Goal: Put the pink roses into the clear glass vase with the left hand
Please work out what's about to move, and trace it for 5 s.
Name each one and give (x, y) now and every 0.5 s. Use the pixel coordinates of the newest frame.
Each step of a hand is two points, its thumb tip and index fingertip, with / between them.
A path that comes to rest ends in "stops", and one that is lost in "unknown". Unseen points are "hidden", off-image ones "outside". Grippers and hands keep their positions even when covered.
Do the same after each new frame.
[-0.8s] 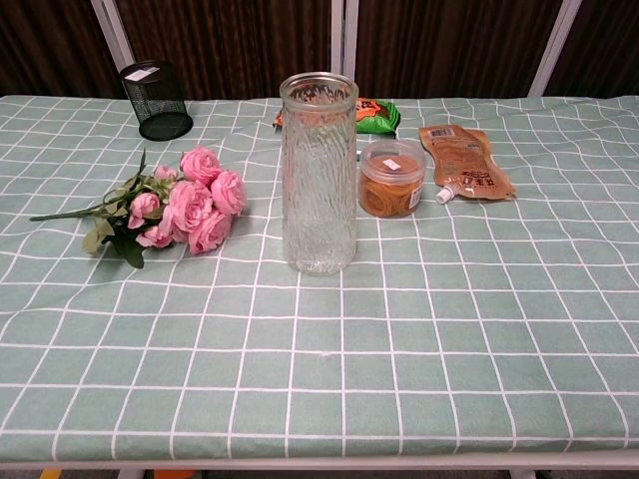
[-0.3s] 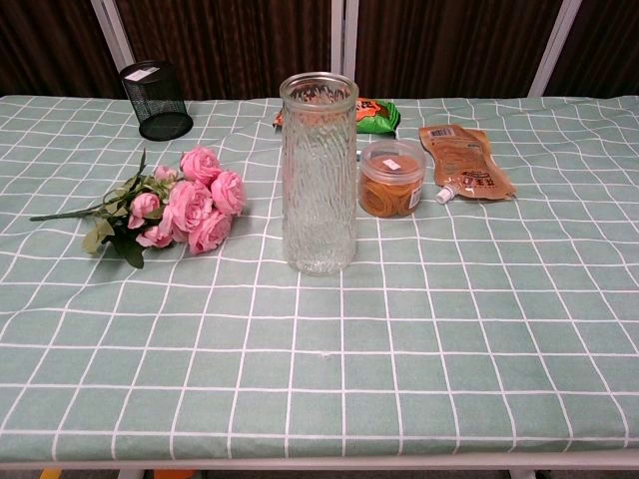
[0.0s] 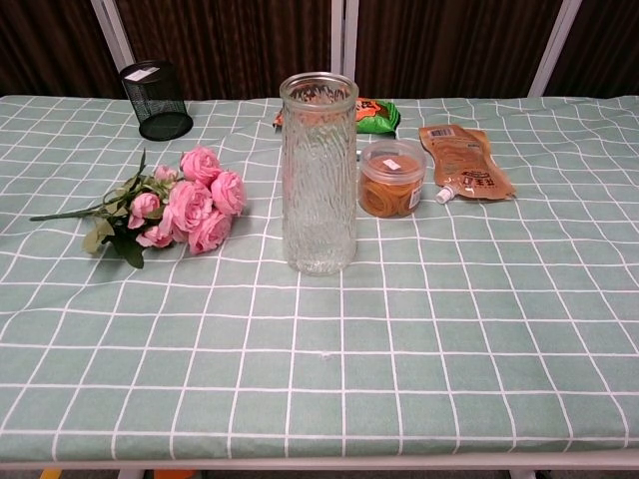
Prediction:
pink rose bouquet: (163, 207) (163, 207) (163, 207) (163, 207) (163, 207) (163, 207) (146, 201) (108, 166) (60, 82) (31, 7) (39, 13)
left five-fingered robot hand: outside (0, 237)/(12, 128) (70, 240)/(102, 134) (125, 242)/(160, 143) (152, 249)/(182, 154) (162, 251)/(183, 167) (134, 228)/(160, 165) (89, 178)/(114, 128) (54, 131)/(72, 78) outside outside

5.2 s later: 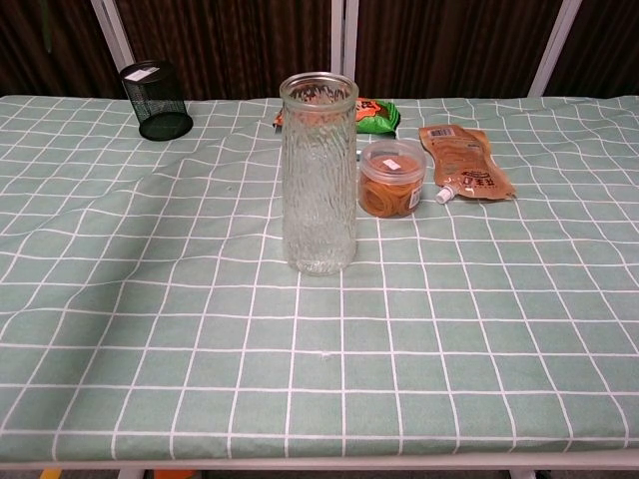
pink rose bouquet: (45, 18) (150, 10) (233, 18) (277, 28) (285, 31) (287, 33) (290, 24) (315, 41) (316, 51) (310, 56) (310, 56)
left five-fingered robot hand: outside outside outside outside outside outside (294, 0)/(302, 0) (316, 0)/(320, 0) (303, 0)/(297, 0) (260, 0)/(253, 0) (148, 0)/(152, 0)

